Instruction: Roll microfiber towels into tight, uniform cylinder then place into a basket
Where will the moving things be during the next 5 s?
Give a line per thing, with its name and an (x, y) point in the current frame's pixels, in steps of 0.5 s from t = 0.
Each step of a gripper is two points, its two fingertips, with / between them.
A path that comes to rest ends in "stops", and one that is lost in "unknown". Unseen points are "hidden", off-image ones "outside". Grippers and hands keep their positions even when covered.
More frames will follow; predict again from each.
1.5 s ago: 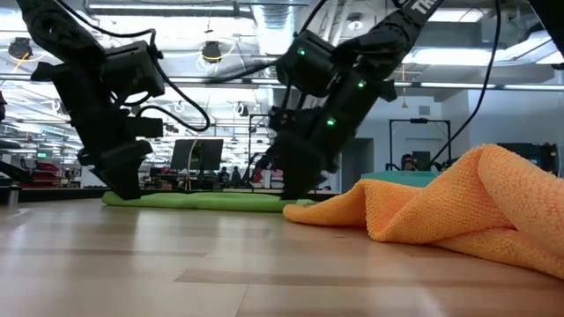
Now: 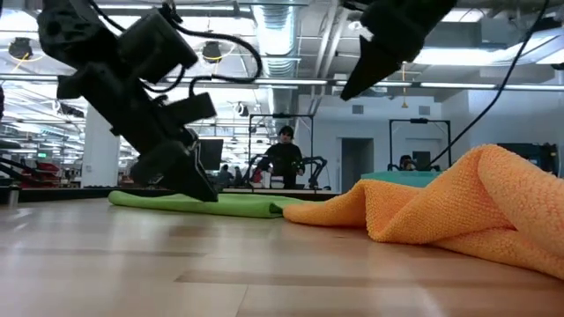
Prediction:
green microfiber towel: (210, 203) (208, 204) (206, 204) (204, 204) (204, 204) (204, 204) (204, 205) (204, 204) (197, 202) (182, 196) (177, 192)
robot's left gripper: (216, 195)/(216, 201) (180, 204)/(177, 210) (148, 181)/(142, 188) (146, 129)/(133, 132) (157, 160)/(147, 169) (148, 186)/(134, 201) (146, 203)/(130, 217) (150, 202)/(139, 215) (138, 210)/(138, 211) (134, 181)/(133, 182) (135, 169)/(135, 169)
robot's right gripper: (342, 98)/(342, 98) (359, 113)/(359, 113) (352, 114)/(353, 114) (333, 99)/(334, 99) (332, 100)/(333, 99) (330, 99)/(331, 99) (330, 100)/(330, 100) (329, 100)/(330, 100) (323, 101)/(323, 102) (289, 136)/(288, 134) (238, 191)/(239, 179)

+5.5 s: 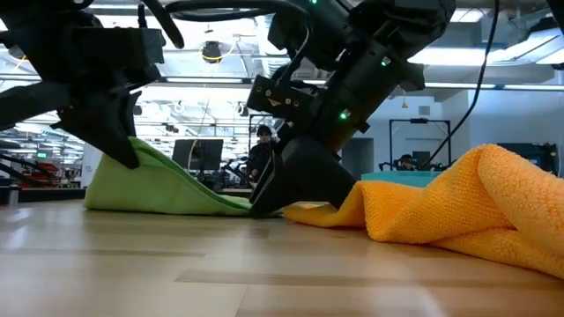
green microfiber towel: (175, 189) (175, 183) (175, 181) (176, 174) (177, 170) (189, 152) (165, 92) (146, 66) (138, 46) (146, 59) (172, 113)
robot's left gripper: (139, 165)/(138, 166) (151, 150)/(151, 150) (157, 145)/(157, 145) (173, 128)/(173, 128) (175, 122)/(175, 122) (147, 105)/(147, 105) outside outside outside outside outside
robot's right gripper: (250, 214)/(251, 202) (240, 208)/(242, 199) (234, 204)/(237, 196) (242, 209)/(245, 202) (249, 210)/(249, 210) (269, 139)/(269, 139) (259, 7)/(259, 7) outside outside outside outside

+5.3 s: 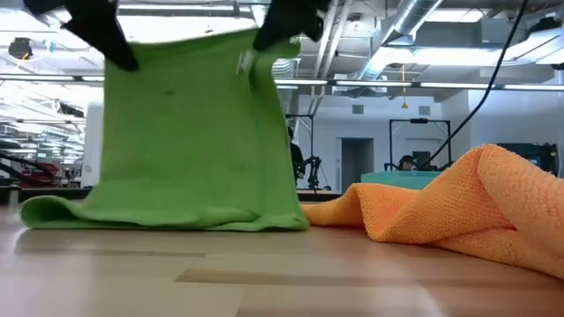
green microfiber towel: (187, 145) (186, 161) (185, 177) (183, 184) (180, 185) (177, 180) (177, 180) (178, 181) (185, 183) stops
robot's left gripper: (124, 70)/(124, 70) (152, 111)/(152, 111) (148, 139)/(148, 139) (155, 134)/(155, 134) (126, 154)/(126, 154) (98, 160)/(97, 160) (83, 164)/(83, 164) (61, 170)/(54, 172) (50, 171)/(24, 174) (53, 165)/(17, 167) (77, 205)/(4, 228)
robot's right gripper: (260, 46)/(260, 46) (271, 104)/(271, 104) (275, 118)/(275, 118) (277, 149)/(277, 148) (275, 149)/(275, 149) (270, 141)/(270, 141) (269, 144)/(269, 144) (275, 148)/(275, 148) (251, 133)/(251, 133) (251, 135)/(251, 135) (258, 142)/(258, 142)

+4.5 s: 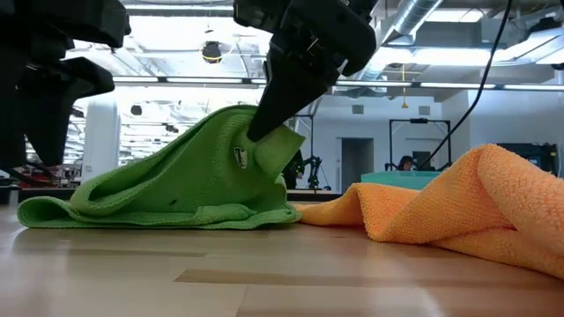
green microfiber towel: (185, 185) (186, 188) (186, 188) (186, 188) (185, 187) (182, 179) (175, 171) (165, 171) (163, 173) (163, 182) (161, 184)
robot's left gripper: (53, 165)/(17, 167) (77, 205)/(4, 228) (85, 180)/(25, 197) (126, 193)/(81, 213) (140, 188)/(114, 205) (120, 164)/(119, 164) (127, 87)/(127, 87) (129, 99)/(129, 99) (106, 116)/(106, 116) (86, 147)/(86, 147) (57, 162)/(57, 162)
robot's right gripper: (251, 135)/(251, 135) (258, 142)/(258, 142) (257, 143)/(257, 143) (257, 144)/(257, 144) (258, 144)/(258, 144) (265, 143)/(264, 144) (274, 135)/(274, 135) (261, 130)/(261, 130) (251, 128)/(251, 128) (259, 149)/(259, 149) (256, 146)/(256, 146)

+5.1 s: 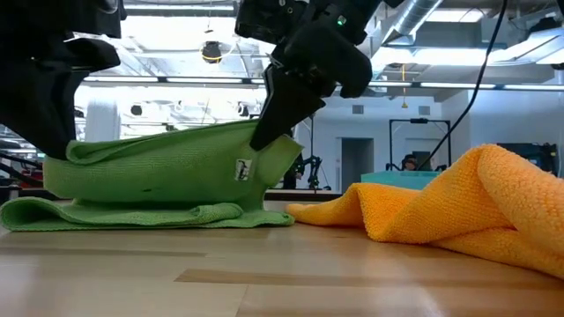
green microfiber towel: (160, 184) (153, 193) (159, 203) (158, 205) (157, 207) (157, 208) (157, 208) (157, 208) (155, 208) (152, 208) (148, 207)
robot's left gripper: (54, 163)/(54, 163) (31, 167)/(31, 167) (26, 169)/(18, 172) (38, 169)/(14, 176) (48, 166)/(25, 175) (51, 145)/(32, 155) (61, 169)/(44, 180) (59, 175)/(37, 187) (72, 185)/(51, 198) (81, 186)/(64, 199) (83, 185)/(82, 186)
robot's right gripper: (256, 146)/(256, 146) (258, 186)/(258, 186) (265, 190)/(263, 187) (257, 187)/(251, 178) (313, 108)/(302, 105) (365, 78)/(358, 79) (365, 54)/(362, 55) (354, 32)/(353, 36) (346, 31)/(344, 34) stops

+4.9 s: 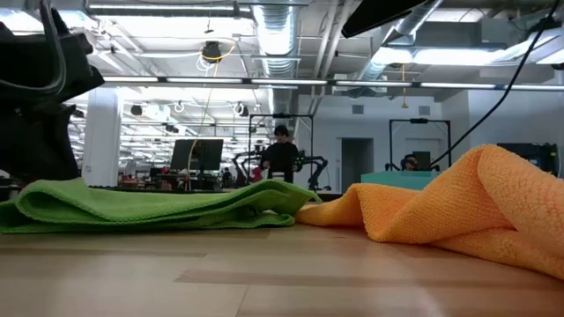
green microfiber towel: (150, 208) (133, 202) (115, 199) (91, 201) (84, 204) (83, 204) (86, 205) (99, 207) (110, 209) stops
robot's left gripper: (78, 189)/(77, 189) (93, 169)/(93, 169) (94, 143)/(94, 143) (41, 164)/(41, 164) (4, 170)/outside (29, 120)/(13, 131) (46, 157)/(41, 163) outside (86, 121)/(83, 120) (45, 190)/(44, 190) (66, 166)/(66, 167)

